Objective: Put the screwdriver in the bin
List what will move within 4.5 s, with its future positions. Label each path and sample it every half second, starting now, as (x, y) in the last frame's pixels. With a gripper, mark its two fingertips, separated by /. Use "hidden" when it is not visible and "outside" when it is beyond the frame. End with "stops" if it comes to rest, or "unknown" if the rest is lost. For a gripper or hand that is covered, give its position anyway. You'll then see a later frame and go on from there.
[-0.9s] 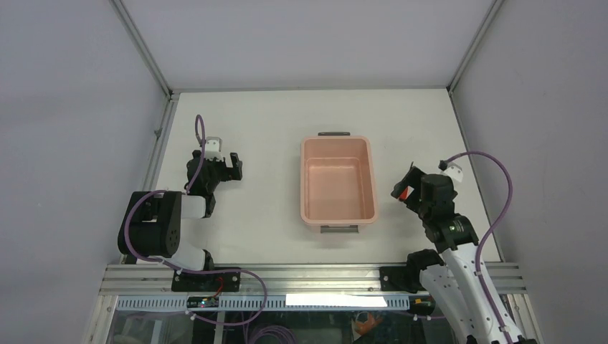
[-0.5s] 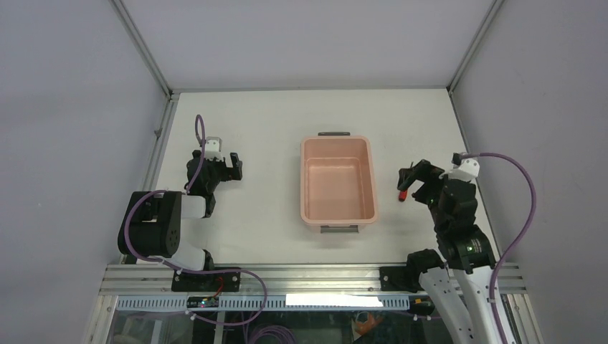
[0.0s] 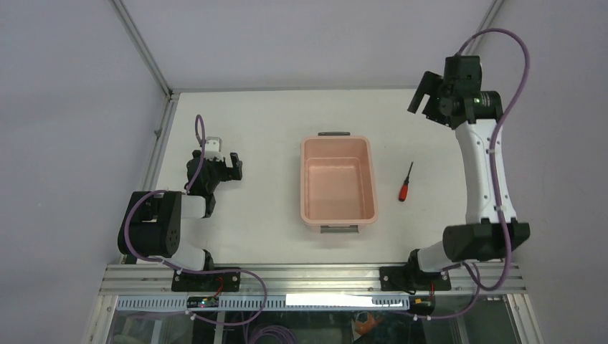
red-handled screwdriver: (406, 183) (406, 183) (410, 181) (404, 154) (334, 163) (333, 200) stops
robot's right gripper: (415, 110)/(445, 121) (398, 182)/(416, 189) (408, 189)/(409, 190) (410, 151)/(414, 152) (332, 170)/(336, 170) (332, 206)/(336, 206) (327, 206)/(343, 205) (324, 174)/(353, 168) (388, 155)/(418, 160) (387, 181)/(414, 190)

